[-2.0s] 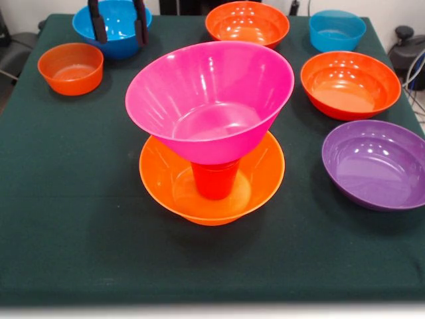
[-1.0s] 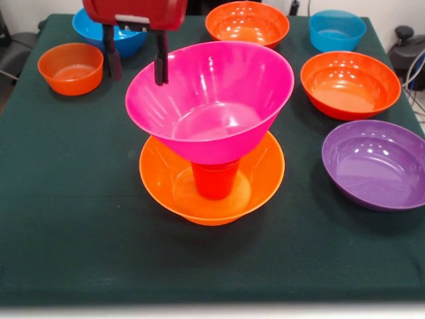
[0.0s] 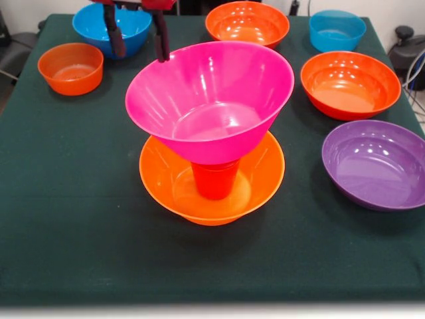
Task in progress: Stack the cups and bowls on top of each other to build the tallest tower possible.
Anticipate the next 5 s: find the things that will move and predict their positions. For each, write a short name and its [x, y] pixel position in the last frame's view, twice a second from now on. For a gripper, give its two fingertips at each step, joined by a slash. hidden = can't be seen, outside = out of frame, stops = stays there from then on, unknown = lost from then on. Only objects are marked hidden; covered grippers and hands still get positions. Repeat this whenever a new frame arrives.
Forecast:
robot gripper: [121, 56]/[163, 60] [125, 39]/[171, 43] [84, 33]/[129, 41] [60, 27]/[102, 39] [55, 56]/[95, 68] [57, 66]/[93, 78] [60, 63]/[93, 77] [56, 65]/[87, 79] [59, 68]/[90, 82] [74, 65]/[103, 78] [72, 69]/[101, 82]

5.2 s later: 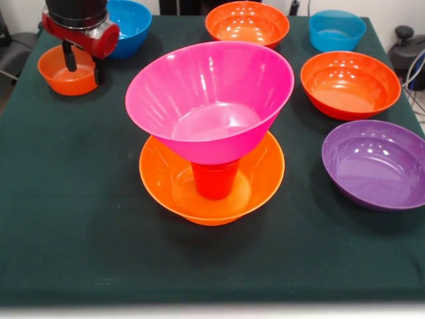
small translucent orange bowl: [71, 69] [71, 69] [71, 69] [71, 69] [71, 69] [71, 69] [69, 68] [65, 65] [63, 64] stops
robot gripper: [72, 70]/[100, 84] [77, 78]/[105, 91] [82, 81]/[110, 94] [85, 76]/[113, 89] [87, 71]/[115, 84] [87, 74]/[114, 86] [88, 73]/[115, 86] [87, 67]/[113, 80] [80, 62]/[105, 74] [76, 65]/[100, 77] [76, 71]/[96, 82]

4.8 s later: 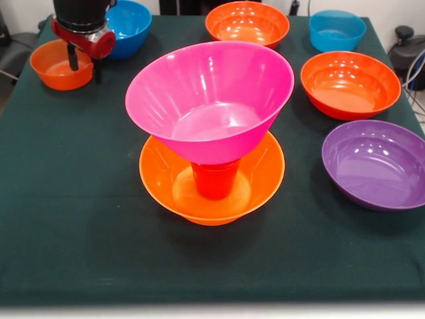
small translucent orange bowl: [63, 64] [59, 64] [57, 64] [51, 46] [52, 23] [59, 26] [68, 28] [84, 34] [103, 40] [118, 40] [115, 42]
robot gripper: [74, 70]/[98, 82] [79, 74]/[92, 80] [81, 75]/[89, 79] [75, 61]/[84, 65] [80, 38]/[89, 43] [90, 42]/[100, 47] [102, 45]/[113, 49] [121, 52]/[133, 57] [142, 61]/[155, 65] [158, 62]/[170, 67] [155, 66]/[168, 70]

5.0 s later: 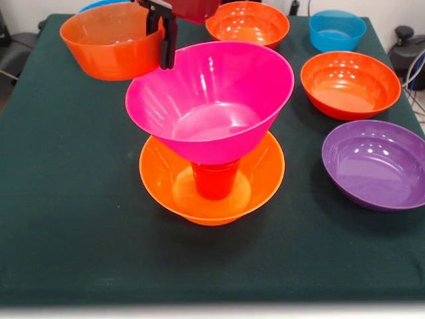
small translucent orange bowl: [114, 41] [133, 59] [157, 74] [172, 80] [176, 83] [178, 86] [182, 85] [179, 80] [182, 81] [199, 83] [219, 84]
robot gripper: [153, 64]/[166, 68] [170, 83]/[183, 88] [191, 99]/[203, 104] [205, 106]/[217, 111] [210, 109]/[222, 115] [212, 113]/[224, 119] [215, 113]/[227, 119] [212, 108]/[224, 114] [215, 109]/[227, 115] [231, 112]/[244, 118] [251, 112]/[264, 118]

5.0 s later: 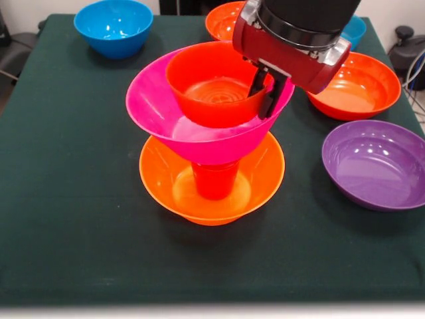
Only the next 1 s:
small translucent orange bowl: [219, 84] [255, 187] hidden
large pink bowl: [212, 102] [262, 180] hidden
robot gripper: [251, 112]/[264, 118] [239, 102]/[279, 125] [232, 99]/[276, 124]

